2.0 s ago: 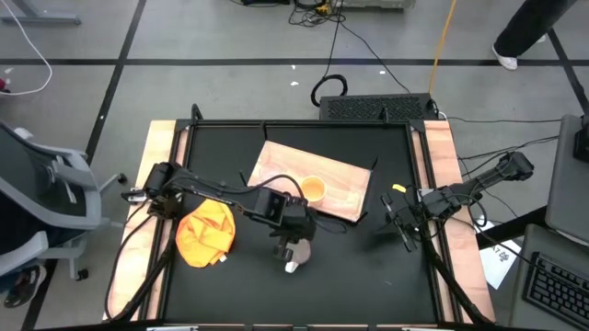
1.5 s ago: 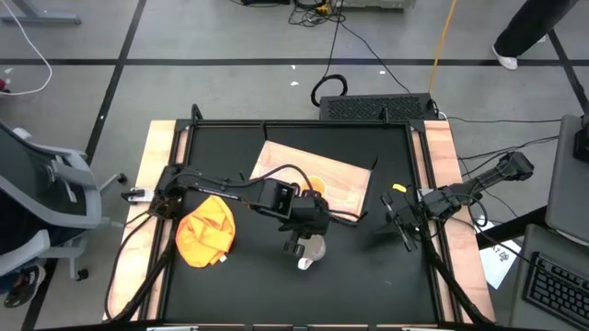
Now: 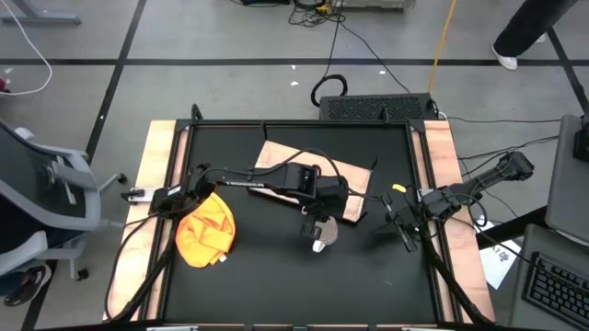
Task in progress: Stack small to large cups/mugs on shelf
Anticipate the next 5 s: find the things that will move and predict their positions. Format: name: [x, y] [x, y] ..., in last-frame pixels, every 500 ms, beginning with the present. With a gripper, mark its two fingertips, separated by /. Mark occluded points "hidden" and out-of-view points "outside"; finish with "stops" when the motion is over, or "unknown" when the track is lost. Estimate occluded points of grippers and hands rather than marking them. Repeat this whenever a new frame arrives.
white patterned mug: [325, 233] [321, 243] [315, 253] [314, 252] [316, 253] [317, 255] stops
left gripper: [320, 227]/[316, 221] [316, 238]/[312, 231] [311, 247]/[306, 241] [309, 246]/[305, 239] [311, 247]/[306, 241] [312, 249]/[307, 242] [313, 250]/[308, 243] [315, 251]/[309, 243] [314, 252]/[307, 241] [313, 253]/[305, 240] [312, 254]/[303, 239]

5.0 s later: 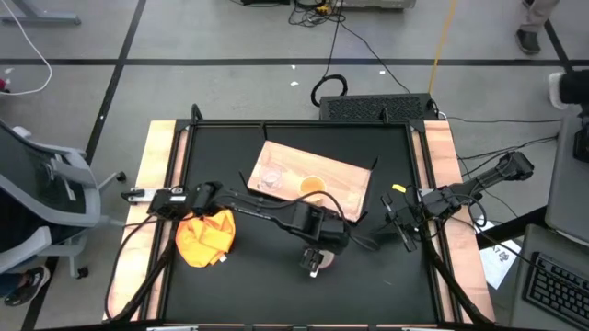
left gripper: [312, 254]/[303, 239] [287, 252]/[278, 234] [280, 251]/[274, 233] [264, 249]/[253, 232] [249, 235]/[242, 220] [234, 213]/[237, 200] [245, 183]/[246, 177] [239, 170]/[239, 166] [205, 155]/[205, 151] [200, 180]/[200, 177] [215, 199]/[215, 195]

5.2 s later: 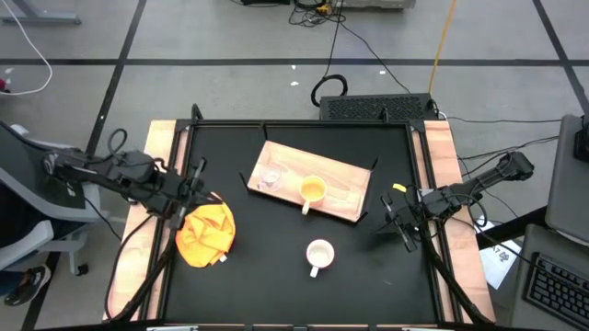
left gripper: [222, 204]/[222, 200] [225, 206]/[225, 203] [229, 211]/[229, 207] [235, 217]/[235, 214] stops
right gripper: [374, 234]/[373, 231] [374, 234]/[373, 231] [374, 234]/[373, 231] [374, 234]/[373, 230] [373, 235]/[372, 231] [368, 238]/[367, 234] [359, 241]/[358, 237] [348, 241]/[347, 237] [337, 238]/[336, 234] [326, 236]/[325, 233] [319, 236]/[318, 233]

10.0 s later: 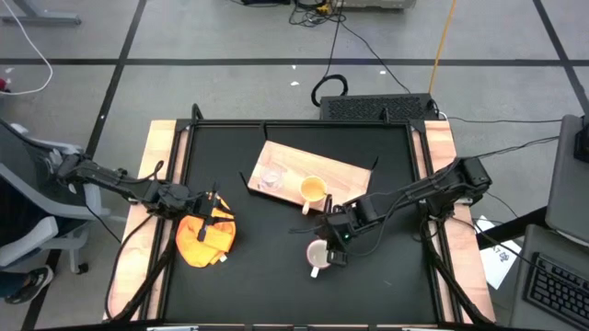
white patterned mug: [319, 255] [321, 256] [322, 257] [323, 257] [326, 255] [327, 247] [329, 240] [334, 234] [339, 224] [342, 209] [343, 201]
right gripper: [325, 249]/[324, 238] [324, 250]/[324, 240] [324, 250]/[324, 241] [323, 251]/[324, 243] [324, 247]/[324, 239] [326, 240]/[326, 232] [329, 232]/[329, 225] [336, 227]/[336, 219] [342, 216]/[344, 208] [345, 201]/[348, 194] [345, 193]/[347, 186]

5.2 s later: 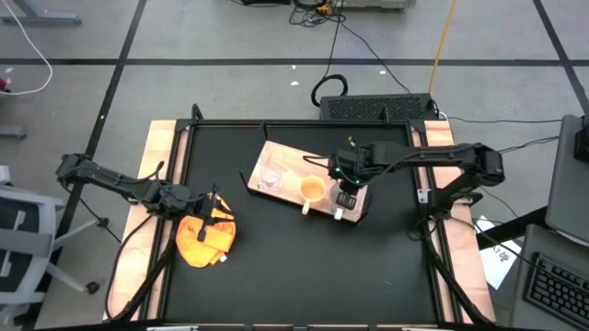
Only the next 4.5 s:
right gripper: [345, 190]/[347, 183] [347, 189]/[348, 182] [348, 188]/[350, 182] [348, 188]/[350, 182] [347, 190]/[349, 181] [346, 192]/[349, 179] [346, 193]/[349, 178] [348, 191]/[351, 176] [357, 191]/[359, 176] [370, 200]/[370, 191]

